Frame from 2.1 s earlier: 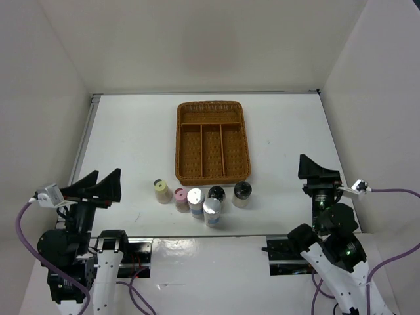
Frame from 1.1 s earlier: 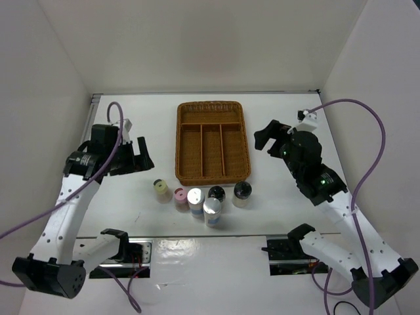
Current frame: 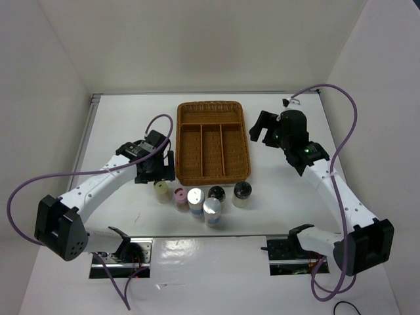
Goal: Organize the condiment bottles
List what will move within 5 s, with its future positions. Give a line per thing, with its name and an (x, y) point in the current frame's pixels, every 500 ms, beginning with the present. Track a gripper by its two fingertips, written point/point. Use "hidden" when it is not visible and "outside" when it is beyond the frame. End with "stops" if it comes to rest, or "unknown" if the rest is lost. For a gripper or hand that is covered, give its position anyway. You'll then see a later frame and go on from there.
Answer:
yellow-capped spice bottle: (162, 191) (162, 191) (163, 191) (163, 161) (178, 123) (187, 121) (189, 130) stops
robot's left gripper: (148, 182)/(171, 180) (150, 186)/(171, 183) (155, 188)/(167, 186) (152, 155)/(166, 153) (171, 125)/(183, 126) (180, 120)/(192, 120) (181, 128)/(193, 129) (174, 129)/(195, 131) (153, 161)/(177, 162) (165, 188)/(188, 189) (165, 196)/(187, 197)
robot's right gripper: (251, 130)/(273, 135) (252, 122)/(274, 126) (250, 123)/(271, 127) (249, 123)/(270, 127) (236, 131)/(258, 130) (243, 140)/(266, 138) (242, 147)/(265, 145) (239, 151)/(261, 150) (236, 150)/(258, 148) (237, 150)/(259, 150) (240, 151)/(261, 152)

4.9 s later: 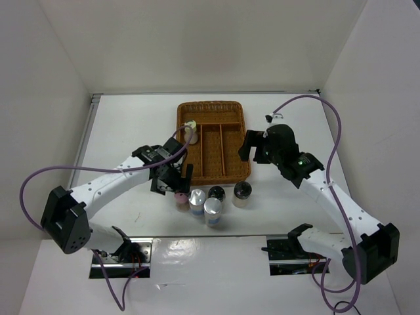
pink-capped spice bottle: (182, 199) (179, 198) (177, 178) (179, 148) (184, 144) (188, 146) stops
silver-lidded shaker with blue label: (198, 203) (197, 203) (197, 203) (197, 203) (197, 203) (197, 203) (197, 203) (197, 203) (197, 203) (196, 201) (199, 175)
robot's left gripper: (166, 194)/(188, 195) (171, 195)/(185, 195) (166, 182)/(179, 182) (171, 143)/(185, 144) (180, 138)/(192, 139) (181, 144)/(192, 145) (176, 142)/(197, 144) (136, 127)/(160, 124) (125, 140)/(149, 136) (126, 142)/(150, 137) (122, 145)/(146, 140)
robot's right gripper: (240, 151)/(261, 152) (240, 151)/(262, 152) (240, 153)/(261, 154) (238, 151)/(260, 152) (237, 150)/(259, 149) (217, 157)/(236, 145) (196, 182)/(211, 164) (187, 203)/(200, 183) (188, 208)/(200, 190) (191, 205)/(201, 191) (183, 173)/(195, 160)

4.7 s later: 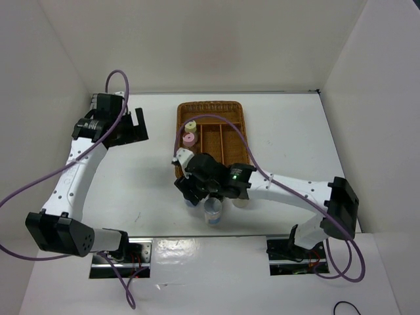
silver-lidded shaker with blue label: (192, 194) (206, 157) (220, 121) (212, 125) (211, 129) stops
silver-lidded shaker with blue label: (213, 212) (213, 212) (213, 212) (213, 212) (213, 212) (213, 212) (213, 212) (213, 212) (212, 212) (208, 204) (195, 168)
robot's left gripper: (123, 141)/(147, 136) (122, 146)/(145, 141) (129, 155)/(151, 151) (135, 157)/(156, 153) (140, 150)/(160, 149) (166, 153)/(182, 161) (202, 186)/(215, 202) (205, 193)/(218, 211) (208, 202)/(219, 219) (200, 203)/(210, 216) (181, 154)/(197, 163)
robot's right gripper: (185, 196)/(196, 183) (203, 138)/(219, 130) (215, 117)/(230, 112) (204, 124)/(218, 118) (203, 126)/(216, 121) (203, 120)/(223, 114) (260, 100)/(284, 106) (272, 122)/(295, 131) (272, 125)/(294, 134) (269, 128)/(292, 136) (252, 136)/(274, 139)

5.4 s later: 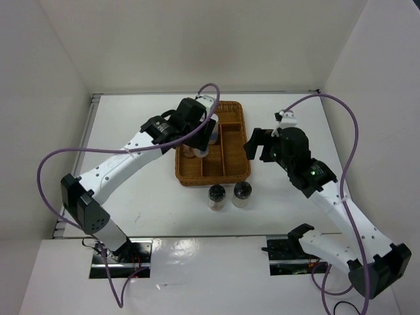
silver-lidded shaker with blue label: (199, 140) (210, 137) (213, 142) stops
black-capped jar of tan spice: (217, 198) (217, 198) (217, 198) (217, 198) (217, 198) (217, 198) (216, 198) (211, 194) (212, 169) (238, 144) (237, 132)
robot's left gripper: (192, 136)/(207, 143) (204, 134)/(218, 139) (207, 136)/(220, 141) (204, 133)/(222, 139) (198, 133)/(219, 138) (157, 124)/(180, 123) (138, 132)/(161, 128) (131, 136)/(153, 131) (124, 138)/(146, 133) stops
robot's right gripper: (245, 145)/(267, 145) (243, 152)/(264, 151) (232, 162)/(253, 156) (222, 174)/(241, 164) (210, 193)/(226, 179) (212, 191)/(222, 183) (213, 191)/(218, 186) (209, 192)/(214, 188) (208, 160)/(214, 157) (241, 133)/(248, 131) (235, 122)/(242, 120)

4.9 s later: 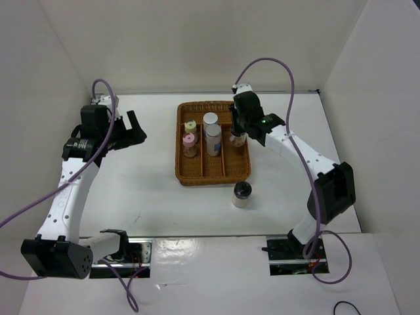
black-capped jar of tan spice: (238, 133) (236, 124) (231, 129) stops
black-capped jar of white powder: (241, 194) (241, 194) (241, 194) (241, 194) (241, 194) (241, 194) (241, 194) (241, 194) (240, 194) (238, 186) (238, 164)
robot's left gripper: (123, 140)/(145, 135) (123, 141)/(144, 135) (124, 141)/(146, 135) (126, 140)/(147, 134) (128, 141)/(149, 135) (131, 145)/(151, 140) stops
robot's right gripper: (236, 124)/(243, 122) (233, 110)/(239, 109) (229, 116)/(235, 115) (224, 120)/(243, 118) (226, 119)/(251, 117) (234, 180)/(254, 181) (236, 186)/(250, 186) (238, 186)/(246, 186) (240, 185)/(244, 185) (237, 177)/(242, 177) (238, 150)/(243, 149)

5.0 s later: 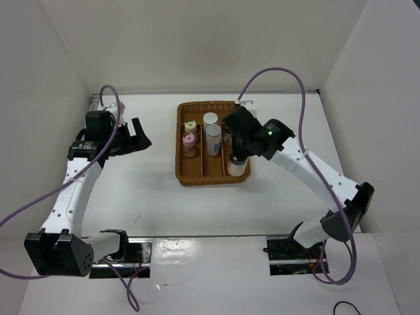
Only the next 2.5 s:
black-capped jar of white powder: (238, 163) (242, 145) (235, 145) stops
robot's right gripper: (238, 150)/(243, 149) (243, 133)/(247, 133) (234, 133)/(239, 132) (234, 138)/(238, 138) (229, 137)/(243, 136) (233, 125)/(257, 126)

